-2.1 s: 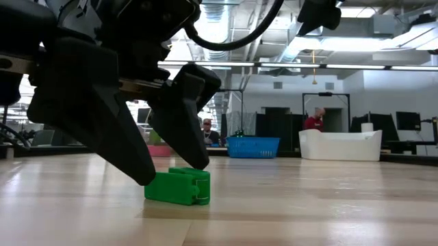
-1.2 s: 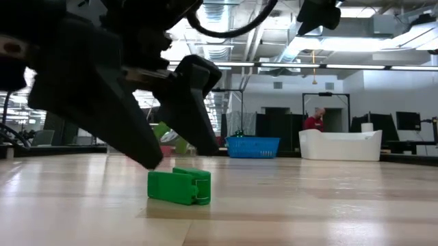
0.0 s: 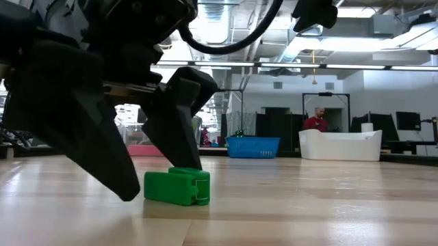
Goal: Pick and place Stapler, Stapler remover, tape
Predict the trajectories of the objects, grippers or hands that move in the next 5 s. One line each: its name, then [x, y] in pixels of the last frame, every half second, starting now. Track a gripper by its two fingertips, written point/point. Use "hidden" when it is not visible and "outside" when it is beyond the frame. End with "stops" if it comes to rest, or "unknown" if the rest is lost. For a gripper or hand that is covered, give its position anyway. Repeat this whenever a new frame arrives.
green staple remover: [178, 187] [177, 187] [178, 177] [199, 138] [233, 85] [245, 66] [234, 81] [234, 69] [241, 65] [249, 88] [250, 100]
robot's left gripper: [194, 176]/[134, 190] [186, 178]/[150, 187] [183, 179]/[154, 185] [221, 98]/[204, 94] [249, 41]/[247, 35] [246, 68]/[247, 66] [227, 86]/[229, 86] [231, 64]/[233, 63] [236, 57]/[239, 56] [246, 92]/[249, 91] [247, 99]/[250, 99]
robot's right gripper: [294, 19]/[295, 31] [294, 19]/[295, 31] [294, 19]/[295, 31] [294, 19]/[295, 31] [294, 19]/[295, 31] [293, 19]/[295, 31] [291, 22]/[295, 34] [288, 28]/[293, 37] [288, 30]/[293, 38] stops

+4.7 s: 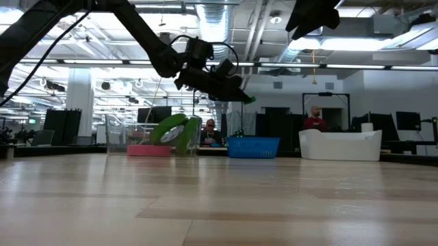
robot's left gripper: [247, 99]/[250, 99] [247, 100]/[250, 99] [247, 104]/[254, 103] [240, 86]/[247, 83] [232, 40]/[237, 32] [229, 12]/[232, 2] [228, 14]/[231, 3] stops
robot's right gripper: [287, 32]/[293, 39] [288, 32]/[293, 40] [288, 32]/[293, 39] [287, 32]/[293, 39] [277, 25]/[279, 30] [258, 31]/[258, 31] outside [300, 29]/[300, 29] [323, 49]/[323, 49] [334, 63]/[334, 63] [346, 56]/[346, 56]

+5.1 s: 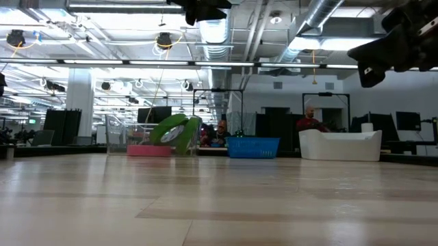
robot's left gripper: [227, 16]/[231, 6] [227, 16]/[231, 6] [227, 16]/[231, 6] [227, 16]/[231, 6] [227, 15]/[231, 5] [227, 14]/[231, 5] [226, 12]/[230, 2] outside [201, 5]/outside [170, 17]/outside [132, 36]/[110, 2]
robot's right gripper: [347, 54]/[347, 54] [351, 60]/[351, 60] [349, 70]/[349, 70] [348, 80]/[348, 80] [348, 80]/[348, 80] [350, 73]/[350, 73] [351, 67]/[351, 67] [352, 55]/[352, 55] stops

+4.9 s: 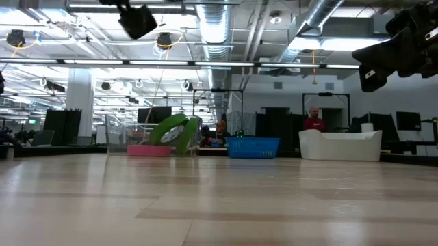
robot's left gripper: [141, 31]/outside [78, 58]/[69, 21] [21, 58]/outside outside outside outside outside outside outside outside outside

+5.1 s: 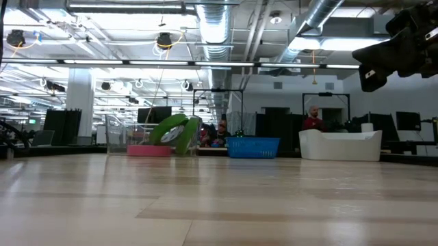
green staple remover: hidden hidden hidden [169, 73] [206, 81] [210, 73] [214, 65] [225, 50] [239, 46] [245, 57] [246, 95]
robot's left gripper: outside outside [57, 78]/[53, 70] [174, 78]/[174, 73] [208, 85]/[209, 82] [209, 89]/[210, 86] [216, 69]/[218, 66] [226, 52]/[228, 49] [240, 48]/[242, 45] [246, 52]/[248, 50] [248, 97]/[251, 96]

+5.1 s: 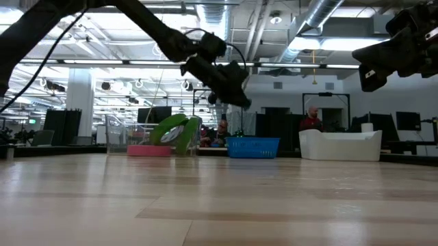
green staple remover: [246, 105] [246, 116] hidden hidden hidden hidden hidden hidden hidden hidden hidden
robot's left gripper: [248, 104]/[250, 103] [248, 119]/[250, 118] [248, 119]/[254, 117] [251, 117]/[260, 112] [252, 71]/[257, 65] [225, 71]/[227, 67] [183, 74]/[182, 73] [149, 87]/[149, 87] [129, 97]/[129, 97] [115, 98]/[115, 98] [109, 80]/[109, 79]

